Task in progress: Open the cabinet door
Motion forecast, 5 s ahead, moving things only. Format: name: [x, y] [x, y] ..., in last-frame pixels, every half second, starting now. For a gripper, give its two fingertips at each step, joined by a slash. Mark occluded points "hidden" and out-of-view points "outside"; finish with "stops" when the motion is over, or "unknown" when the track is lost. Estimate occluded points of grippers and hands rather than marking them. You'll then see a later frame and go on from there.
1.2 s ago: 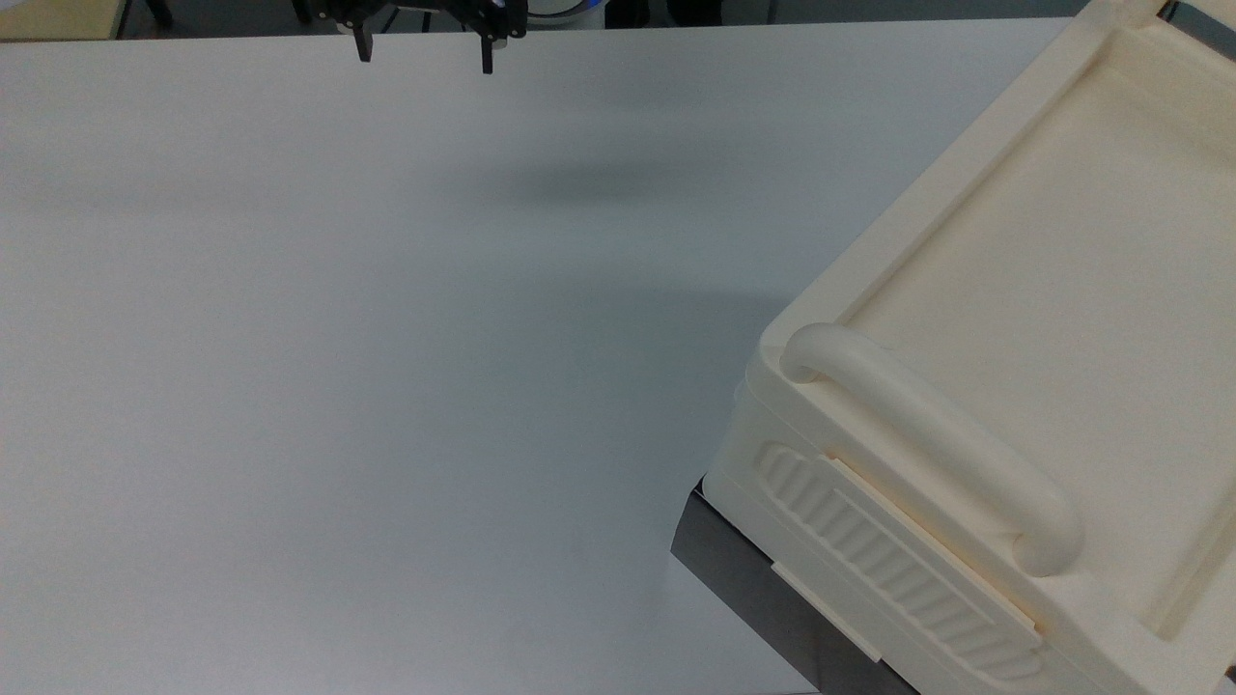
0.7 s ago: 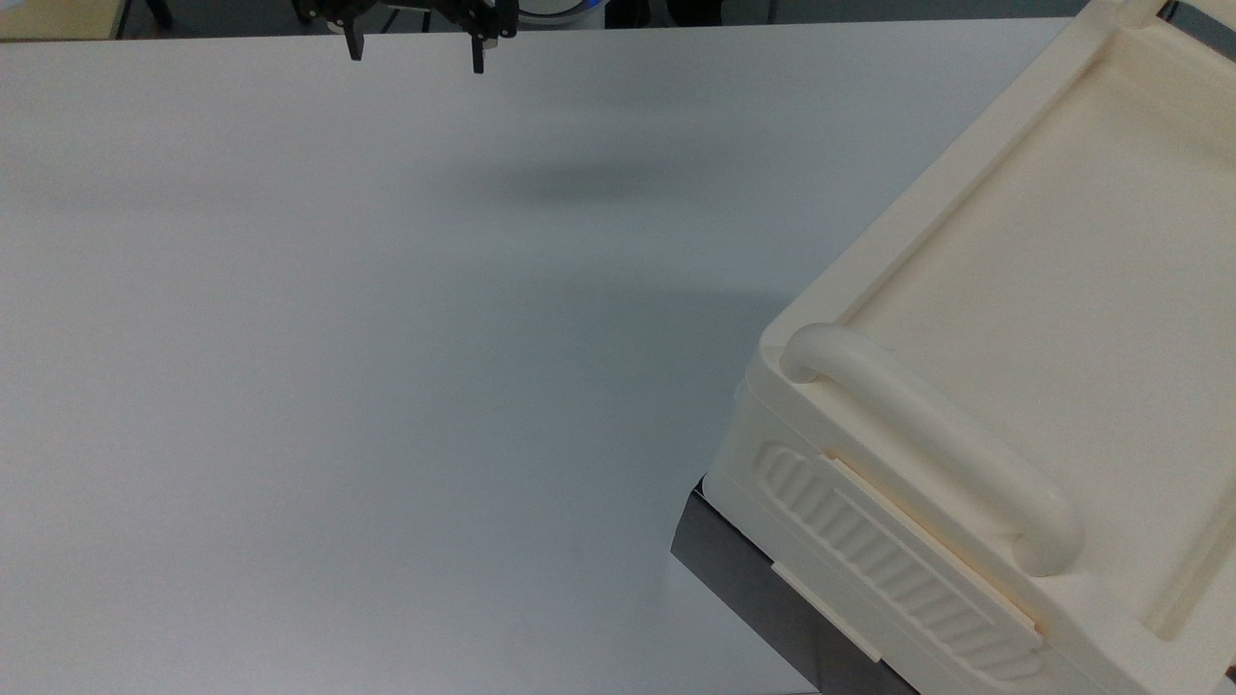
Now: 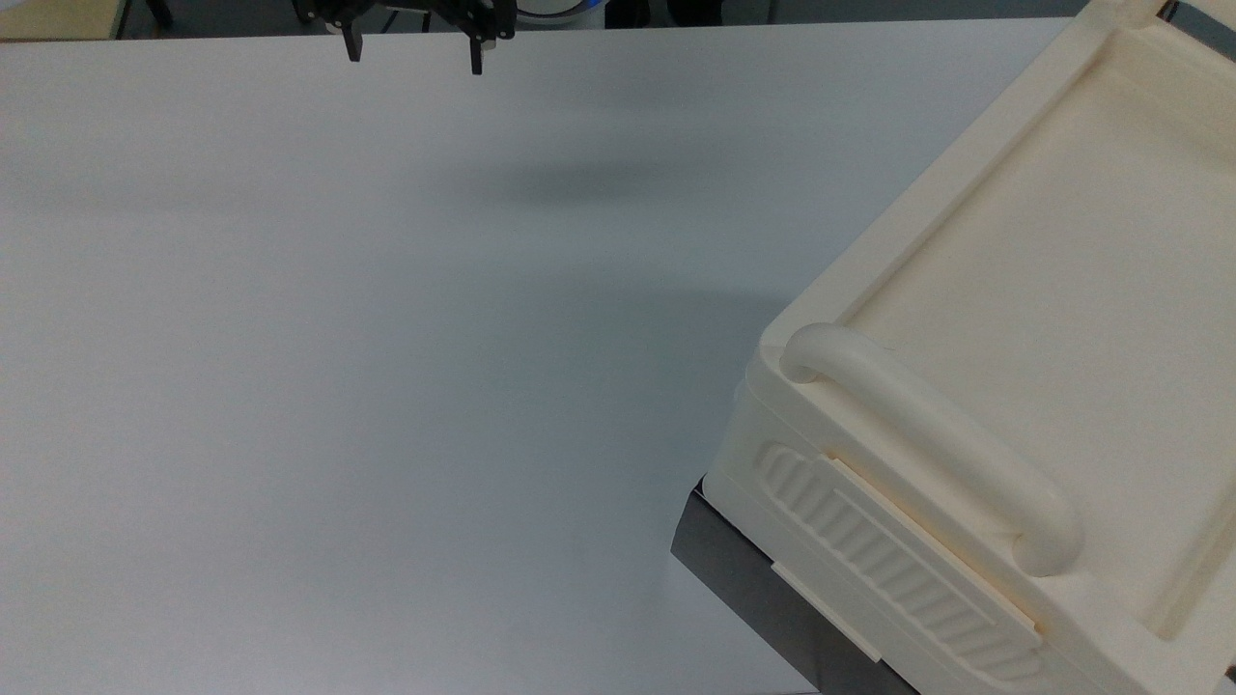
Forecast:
cream cabinet door with copper handle: hidden hidden hidden hidden hidden hidden hidden hidden hidden [824, 231] [750, 222]
gripper: [366, 58]/[476, 70] [424, 72]/[533, 68] [572, 80]/[681, 50] [759, 99]/[856, 54] [860, 144]/[939, 89] [919, 148]/[980, 99] [940, 152]/[984, 118] [959, 159]/[994, 131] [966, 151]/[978, 142] [817, 109]/[850, 87] [672, 25]/outside

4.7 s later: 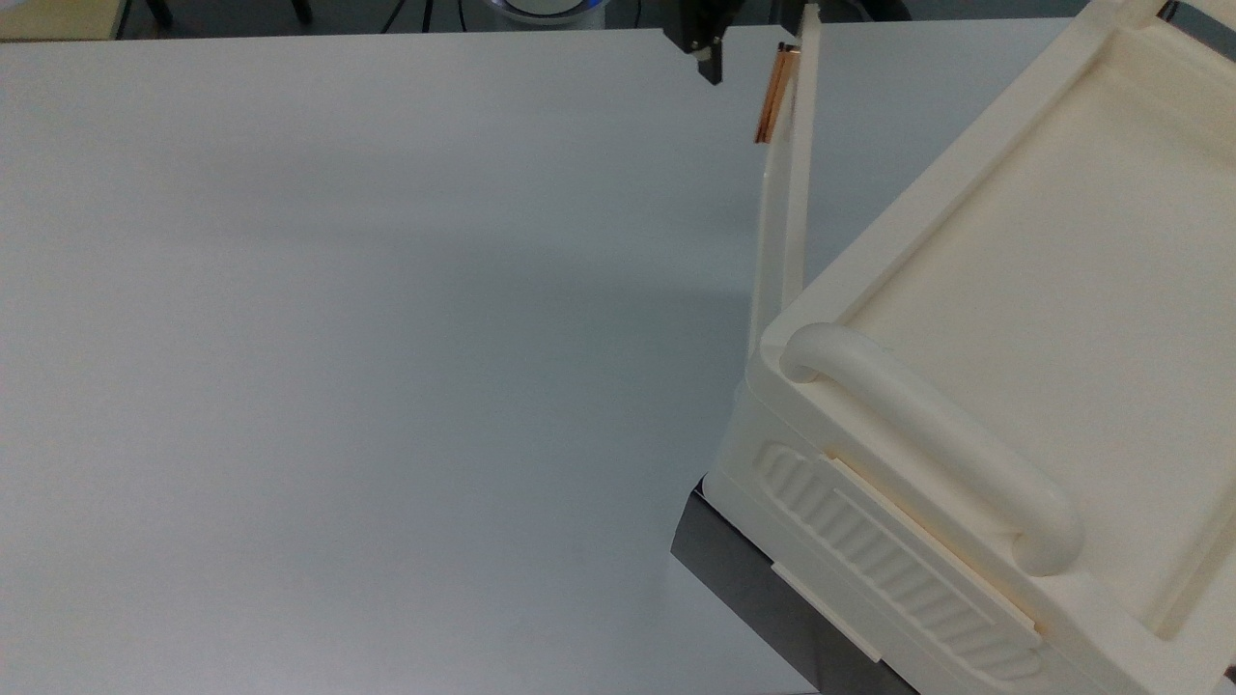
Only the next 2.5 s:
cream cabinet door with copper handle: [778, 220] [724, 224] [696, 234] [635, 268] [587, 302] [591, 298]
gripper: [722, 79]/[793, 39] outside [683, 29]/outside [582, 87]/[695, 49] [523, 89]/[637, 69] [413, 80]/[527, 78]

